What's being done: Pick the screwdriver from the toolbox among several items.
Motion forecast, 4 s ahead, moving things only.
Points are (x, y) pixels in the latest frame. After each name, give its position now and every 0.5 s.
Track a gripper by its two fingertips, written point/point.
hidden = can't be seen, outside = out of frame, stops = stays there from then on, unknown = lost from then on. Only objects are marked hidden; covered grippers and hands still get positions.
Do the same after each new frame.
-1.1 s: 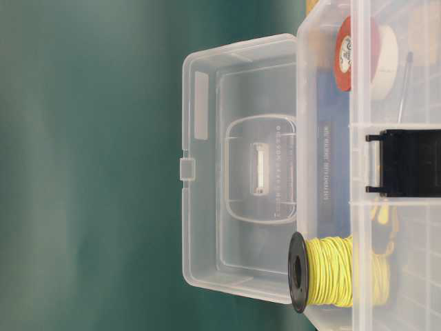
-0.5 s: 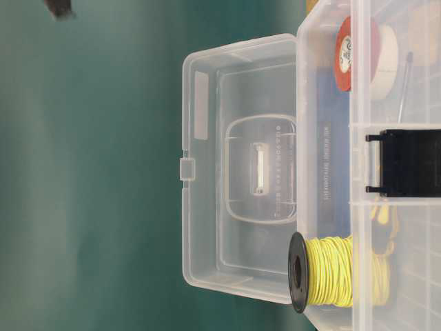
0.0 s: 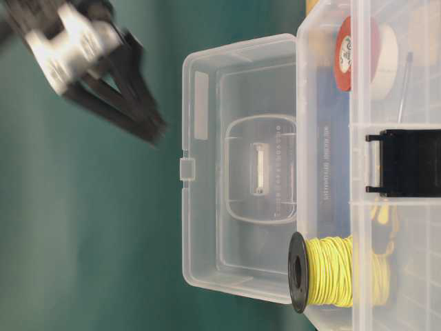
yellow and black screwdriver: (393, 169) (393, 169) (338, 162) (282, 154) (221, 148) (317, 182) hidden hidden hidden
black robot gripper: (166, 128)/(156, 145) (305, 161)/(314, 184) (286, 160)/(290, 181) (267, 159)/(265, 178) (229, 158)/(222, 177) (324, 194)/(325, 217) outside outside (201, 68)/(186, 74)

